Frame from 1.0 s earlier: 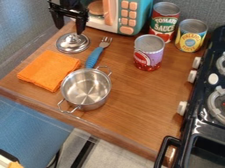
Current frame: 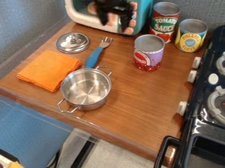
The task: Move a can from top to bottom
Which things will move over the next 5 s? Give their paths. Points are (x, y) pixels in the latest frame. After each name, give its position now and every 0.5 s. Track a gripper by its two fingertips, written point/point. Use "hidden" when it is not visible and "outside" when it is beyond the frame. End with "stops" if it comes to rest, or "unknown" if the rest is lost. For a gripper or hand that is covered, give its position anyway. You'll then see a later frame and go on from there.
purple cherries can: (149, 53) (149, 53) (149, 53) (148, 56) (146, 62) (145, 70) (144, 72) (144, 72) (144, 72) (141, 78) (137, 90)
black robot gripper: (104, 25)/(123, 31) (133, 19)/(156, 26) (143, 31)/(166, 37) (141, 42)/(165, 48) (139, 50)/(163, 56) (133, 53)/(159, 57) (128, 53)/(155, 58) (132, 39)/(158, 45) (136, 52)/(161, 59) (133, 70)/(158, 76) (131, 75)/(157, 84)

